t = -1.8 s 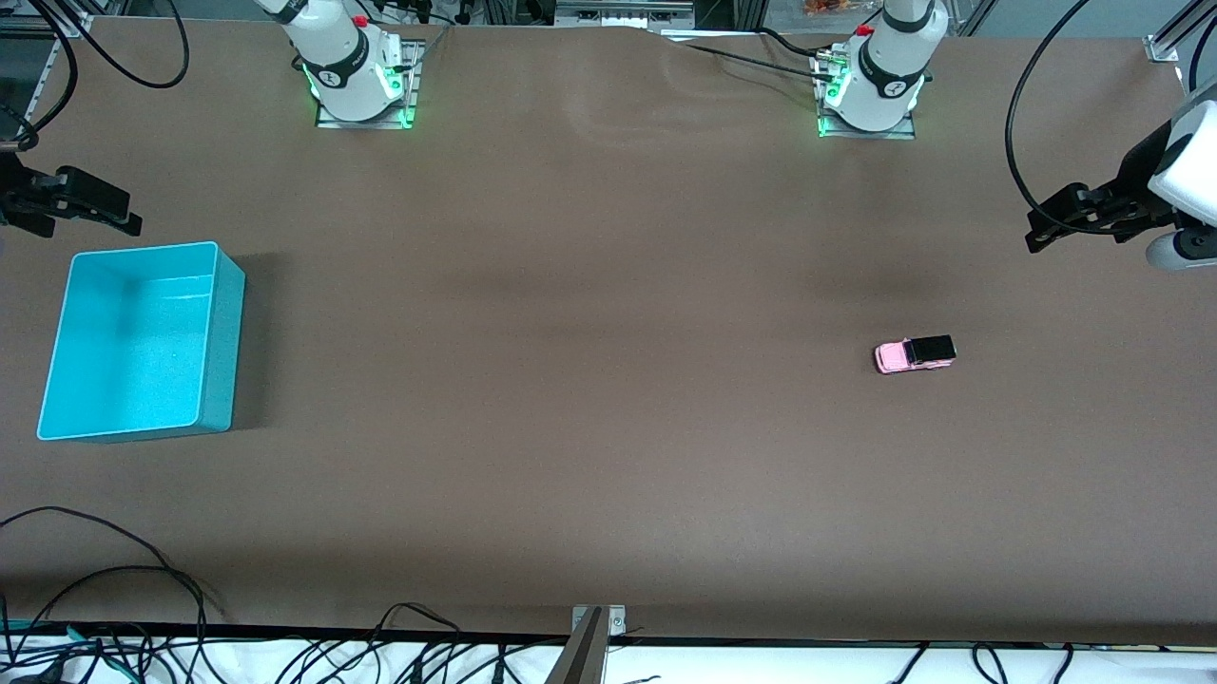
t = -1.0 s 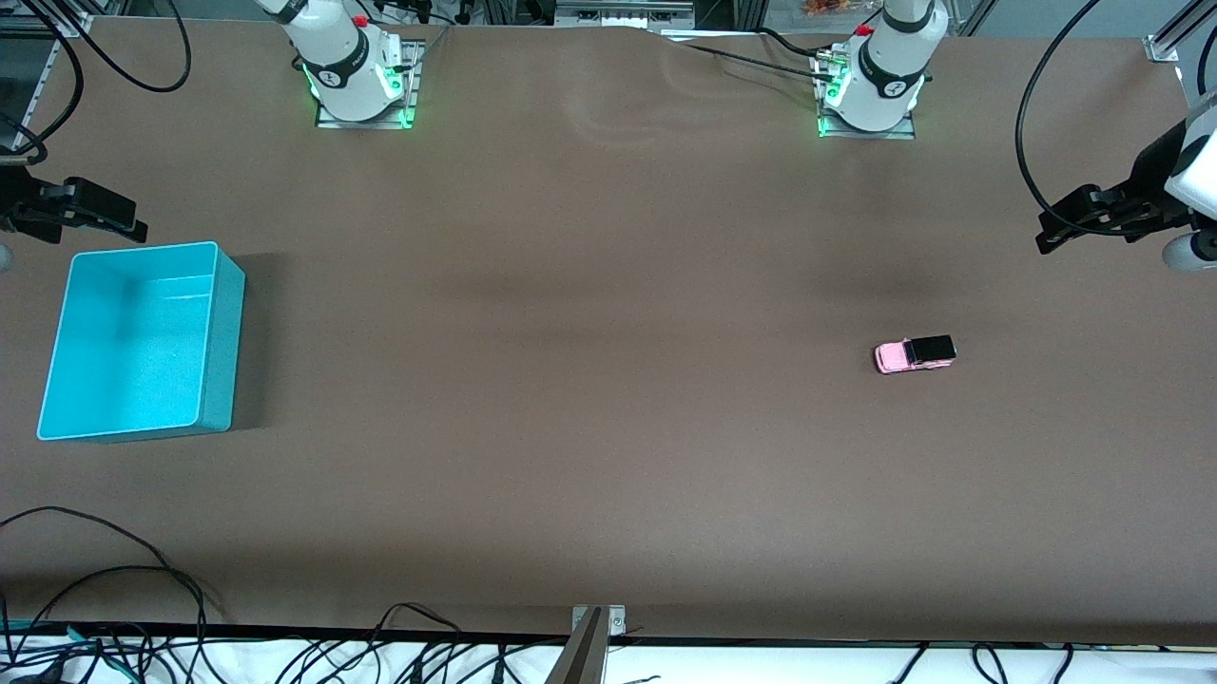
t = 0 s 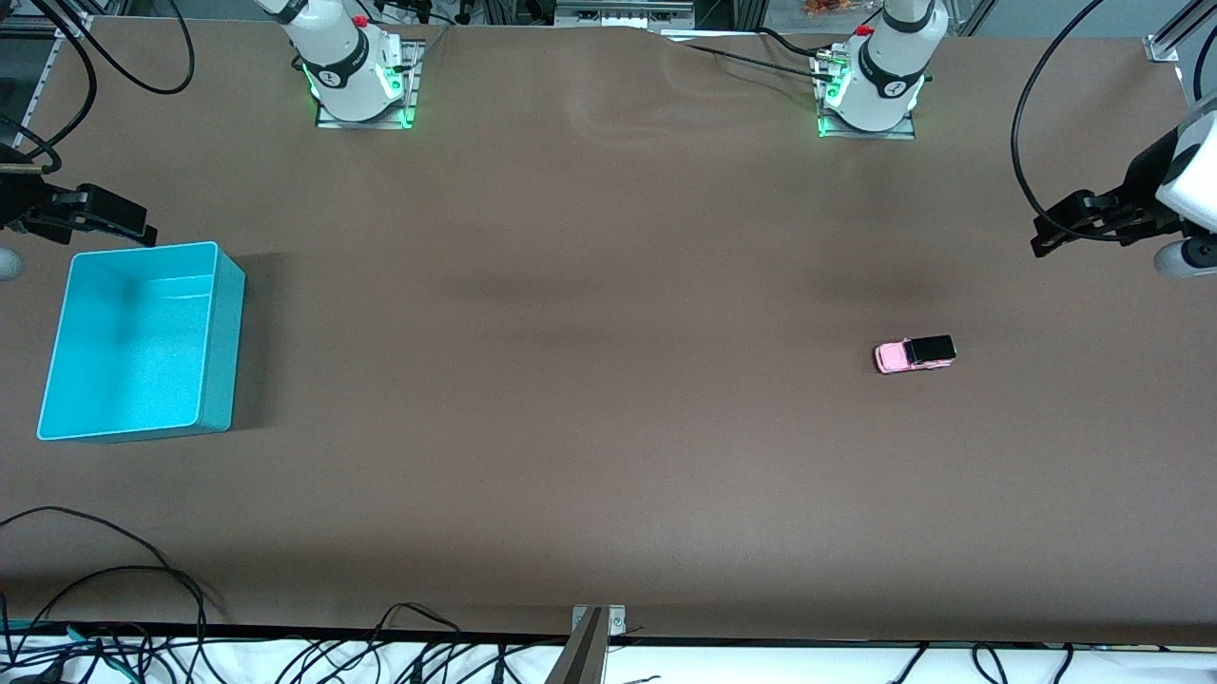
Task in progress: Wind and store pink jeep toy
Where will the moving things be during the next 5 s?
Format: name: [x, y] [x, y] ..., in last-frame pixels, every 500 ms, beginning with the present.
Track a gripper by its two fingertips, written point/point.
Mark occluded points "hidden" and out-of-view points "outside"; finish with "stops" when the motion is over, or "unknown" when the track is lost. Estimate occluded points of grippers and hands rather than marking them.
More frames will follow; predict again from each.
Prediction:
robot's left gripper: [1041, 249]/[1118, 240] [1027, 261]/[1102, 251] [1017, 273]/[1089, 263] [985, 302]/[1050, 292] [958, 325]/[1017, 316] [937, 336]/[992, 327] [914, 334]/[966, 333] [907, 317]/[952, 344] [919, 310]/[942, 355] [915, 322]/[932, 367] [917, 334]/[923, 361]

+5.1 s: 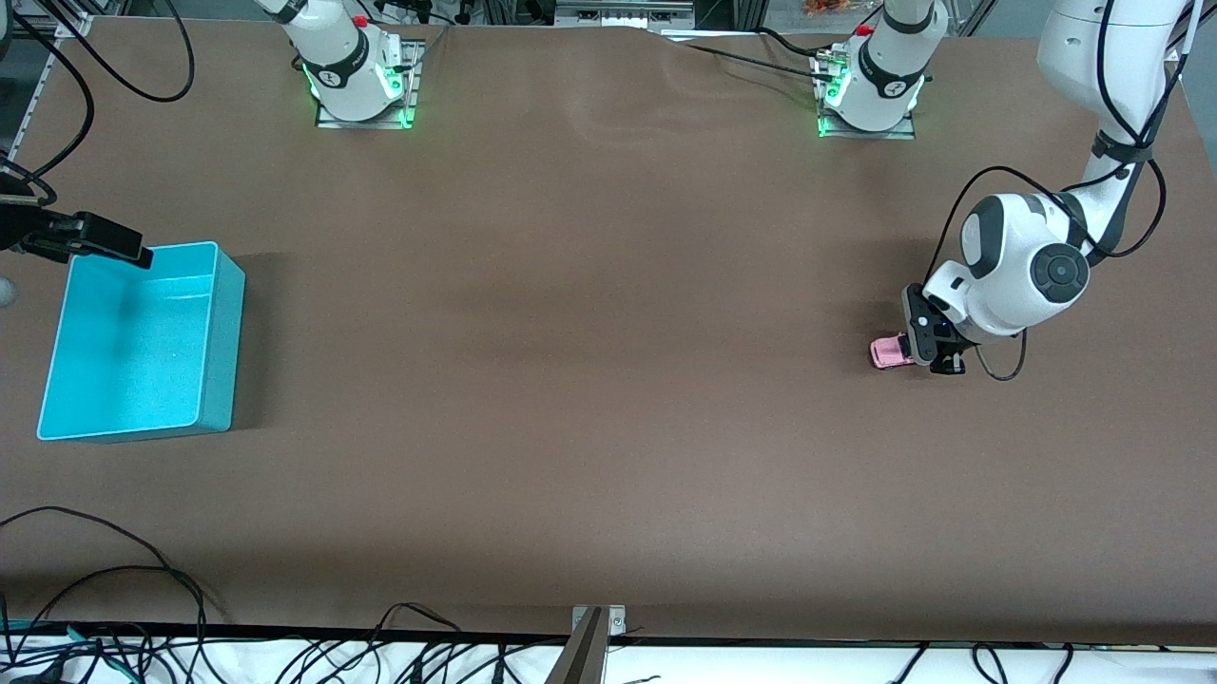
pink toy jeep: [909, 350] [894, 350] [907, 349] [920, 348] [938, 347] [976, 346] [1011, 346] [1003, 344] [960, 342] [879, 342] [740, 344]
robot's left gripper: [918, 336]/[922, 361] [904, 339]/[904, 364] [901, 337]/[901, 362] [920, 337]/[921, 363] [947, 337]/[948, 363] [988, 336]/[991, 361] [1025, 336]/[1029, 360] [1012, 328]/[1015, 363] [1036, 307]/[1034, 357] [1085, 308]/[1089, 368] [1088, 353]/[1108, 415]

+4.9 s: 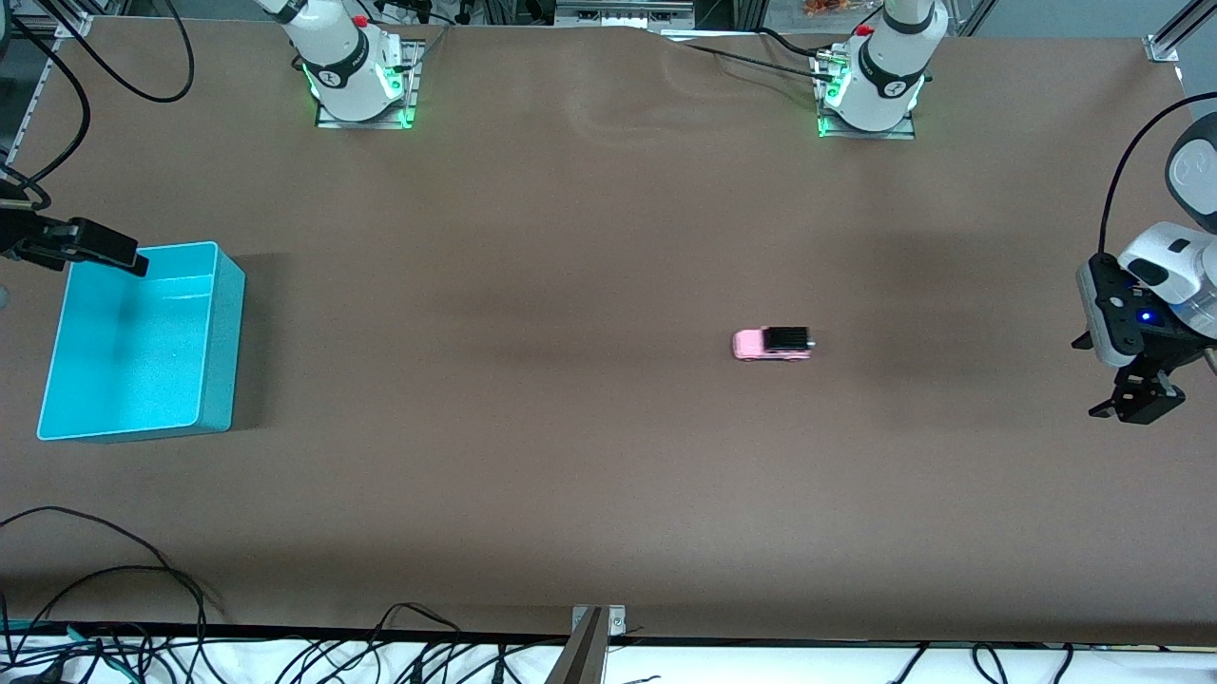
pink toy jeep: [774, 344] [605, 344] [424, 342] [317, 338] [274, 336] [274, 336] [274, 336] [274, 336] [268, 339] [245, 325] [198, 301]
robot's left gripper: [1082, 352]/[1099, 413] [1092, 318]/[1135, 382] [1081, 288]/[1152, 334] [1041, 274]/[1118, 302] [1036, 270]/[1114, 291] [1021, 263]/[1099, 279] [1019, 239]/[1096, 253] [1011, 228]/[1087, 240] [1014, 235]/[1090, 245] [1027, 240]/[1103, 249] [1025, 240]/[1102, 250]
robot's right gripper: [66, 265]/[141, 270] [66, 267]/[141, 272] [82, 271]/[156, 274] [148, 294]/[216, 293] [219, 324]/[278, 306] [248, 330]/[294, 296] [252, 334]/[279, 288] [273, 352]/[287, 305] [279, 350]/[286, 326] [249, 346]/[255, 319] [186, 314]/[190, 285]

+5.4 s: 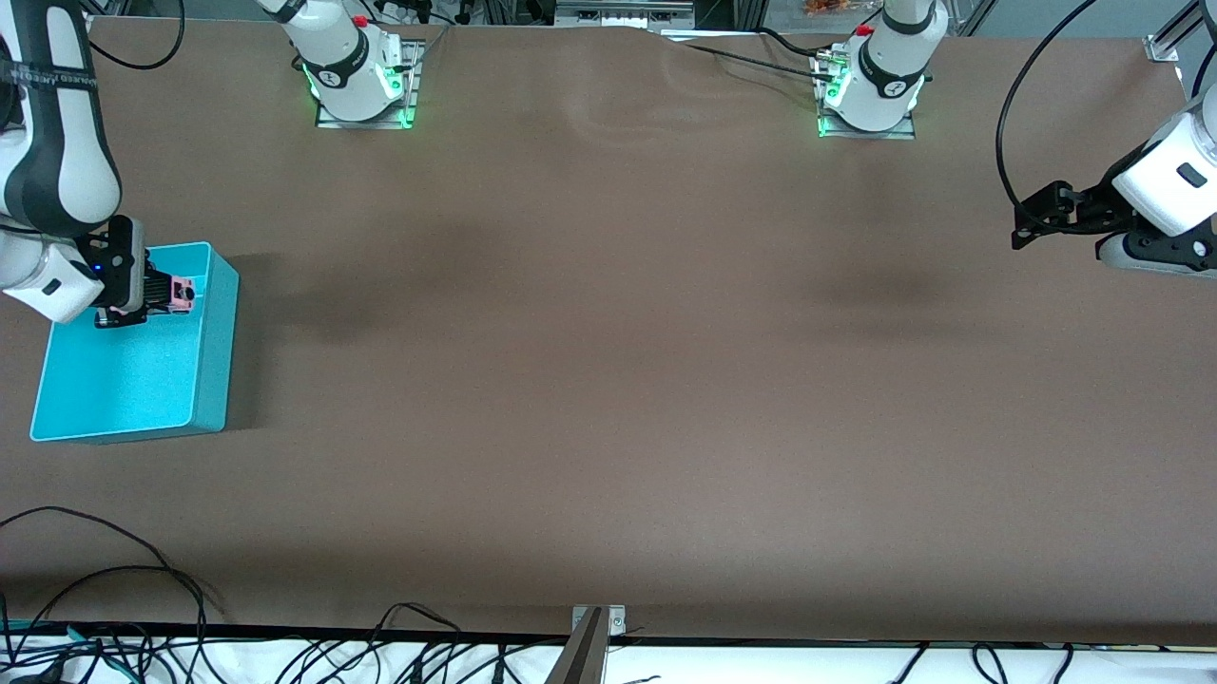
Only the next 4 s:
robot's right gripper: [162, 310]/[164, 282] [148, 316]/[149, 290] [175, 320]/[175, 295] [175, 326]/[177, 291] [126, 327]/[150, 276] [115, 304]/[168, 259] [102, 277]/[175, 256] [69, 255]/[149, 248] unknown

